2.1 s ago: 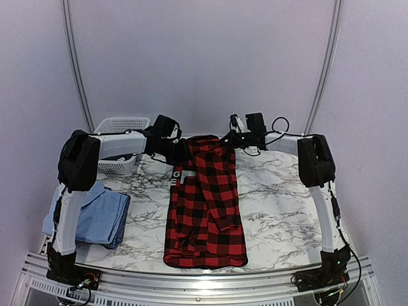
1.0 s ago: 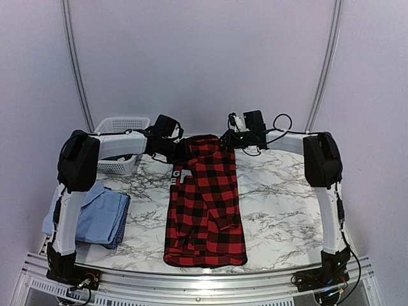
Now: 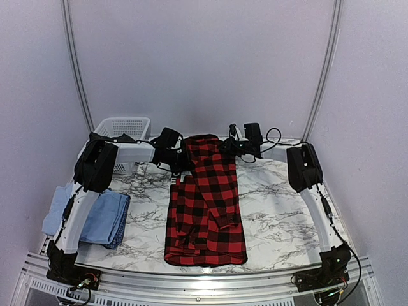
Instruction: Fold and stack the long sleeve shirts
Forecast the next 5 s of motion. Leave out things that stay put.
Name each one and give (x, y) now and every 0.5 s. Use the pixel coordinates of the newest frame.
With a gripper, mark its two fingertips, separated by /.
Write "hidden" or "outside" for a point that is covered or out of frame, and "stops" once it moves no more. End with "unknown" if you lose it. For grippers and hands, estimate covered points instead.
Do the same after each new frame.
robot's left gripper: (193, 166)/(193, 166) (190, 146)/(193, 145) (185, 152)/(187, 151) (184, 145)/(186, 142) (178, 125)/(181, 123) (168, 178)/(172, 176) (169, 221)/(172, 221) (173, 238)/(175, 238) (172, 252)/(173, 252) (168, 258)/(169, 258) (155, 252)/(162, 251)
robot's right gripper: (218, 147)/(220, 149) (221, 137)/(224, 138) (220, 150)/(223, 152) (215, 141)/(217, 142) (220, 144)/(222, 146) (226, 141)/(229, 144) (227, 198)/(231, 200) (233, 226)/(236, 227) (240, 255)/(243, 255) (242, 257)/(245, 258) (243, 254)/(249, 255)

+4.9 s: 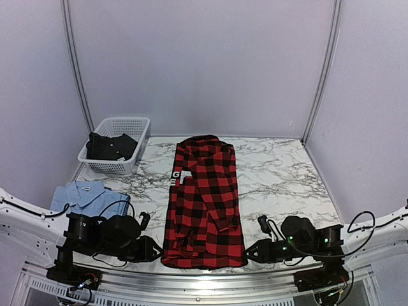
robot's left gripper: (157, 254)/(163, 253) (151, 250)/(161, 249) (164, 251)/(172, 250) (164, 245)/(173, 244) (168, 243)/(177, 241) (174, 243)/(180, 242) (168, 245)/(179, 243) (171, 248)/(180, 246) (177, 248)/(179, 247) stops
robot's right gripper: (243, 254)/(249, 255) (244, 253)/(251, 254) (244, 255)/(252, 256) (244, 248)/(251, 249) (242, 239)/(249, 242) (240, 230)/(247, 234) (241, 235)/(248, 238) (242, 240)/(248, 243) (239, 233)/(245, 237) (242, 237)/(248, 240) (239, 227)/(246, 232)

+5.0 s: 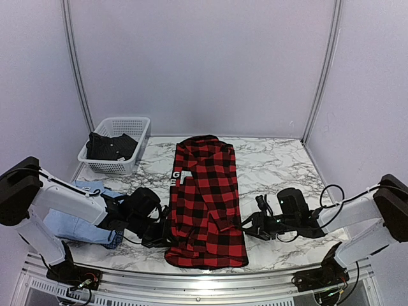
red and black plaid shirt: (205, 205) (205, 205) (205, 204) (205, 196) (205, 178) (204, 174) (203, 172) stops
robot's left gripper: (177, 245)/(177, 245) (178, 243)/(178, 243) (181, 236)/(181, 236) (181, 222)/(181, 222) (182, 185)/(182, 185) (183, 179)/(183, 179) (180, 178)/(180, 178) (180, 178)/(180, 178) (176, 175)/(184, 170) (167, 172)/(180, 163) (170, 185)/(181, 179)
robot's right gripper: (239, 227)/(246, 231) (236, 222)/(240, 226) (236, 220)/(236, 220) (233, 213)/(233, 213) (231, 190)/(231, 190) (233, 172)/(237, 178) (239, 169)/(248, 173) (230, 181)/(239, 180) (226, 165)/(226, 165) (225, 155)/(232, 154) (232, 180)/(244, 177)

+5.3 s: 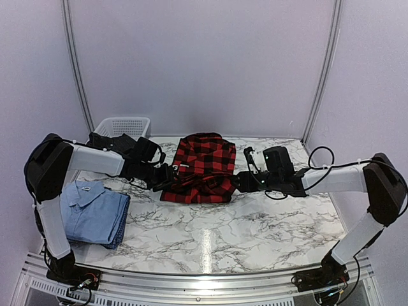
robot's left gripper: (170, 186)/(181, 181) (173, 189)/(183, 184) (179, 184)/(180, 183) (179, 160)/(182, 159) (172, 166)/(187, 157) (162, 167)/(177, 159) (156, 184)/(171, 177) (156, 186)/(171, 178) (159, 186)/(174, 178) (160, 186)/(175, 179) (165, 200)/(180, 194)
robot's right gripper: (231, 182)/(242, 180) (230, 184)/(240, 183) (228, 166)/(228, 166) (226, 152)/(226, 152) (227, 156)/(238, 156) (231, 183)/(236, 183) (225, 185)/(231, 186) (224, 190)/(230, 190) (225, 192)/(227, 193) (230, 192)/(230, 192) (242, 214)/(244, 214)

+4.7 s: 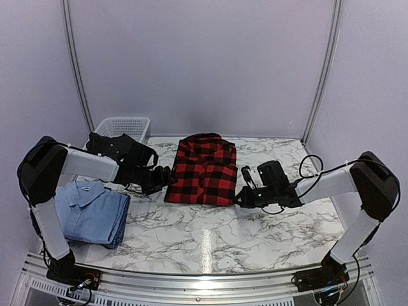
red and black plaid shirt: (203, 171) (207, 175) stops
robot's left gripper: (162, 188)/(177, 181) (165, 202)/(179, 197) (168, 197)/(179, 193) (174, 173)/(186, 170) (183, 173)/(188, 171) (181, 174)/(181, 174) (176, 171)/(183, 169) (170, 166)/(182, 163) (171, 178)/(183, 175) (172, 183)/(184, 180) (164, 193)/(176, 189)
robot's right gripper: (233, 200)/(233, 200) (241, 214)/(250, 214) (243, 183)/(254, 186) (240, 176)/(248, 178) (239, 170)/(241, 171) (235, 163)/(235, 163) (230, 163)/(233, 163) (231, 152)/(239, 152) (220, 183)/(226, 182) (220, 186)/(233, 184) (219, 185)/(234, 182)

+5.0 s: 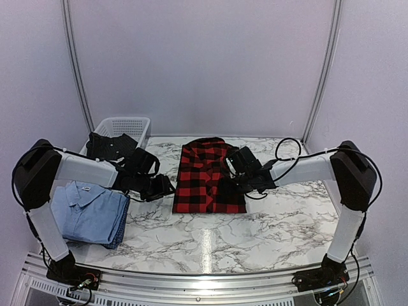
red and black plaid shirt: (210, 177) (214, 180) (214, 180) (214, 180) (214, 180) (214, 180) (214, 180) (214, 180) (214, 182) (212, 188) (211, 183)
robot's left gripper: (163, 195)/(175, 191) (163, 206)/(175, 201) (173, 209)/(181, 206) (175, 214)/(182, 211) (177, 215)/(182, 213) (177, 215)/(184, 212) (177, 216)/(183, 213) (175, 218)/(181, 215) (181, 217)/(181, 217) (175, 223)/(175, 223) (175, 195)/(175, 195)
robot's right gripper: (219, 189)/(235, 186) (231, 201)/(248, 197) (244, 211)/(254, 211) (246, 215)/(254, 215) (247, 216)/(253, 216) (248, 216)/(250, 216) (249, 217)/(249, 217) (249, 217)/(249, 217) (248, 218)/(248, 218) (248, 219)/(248, 219) (245, 190)/(245, 190)

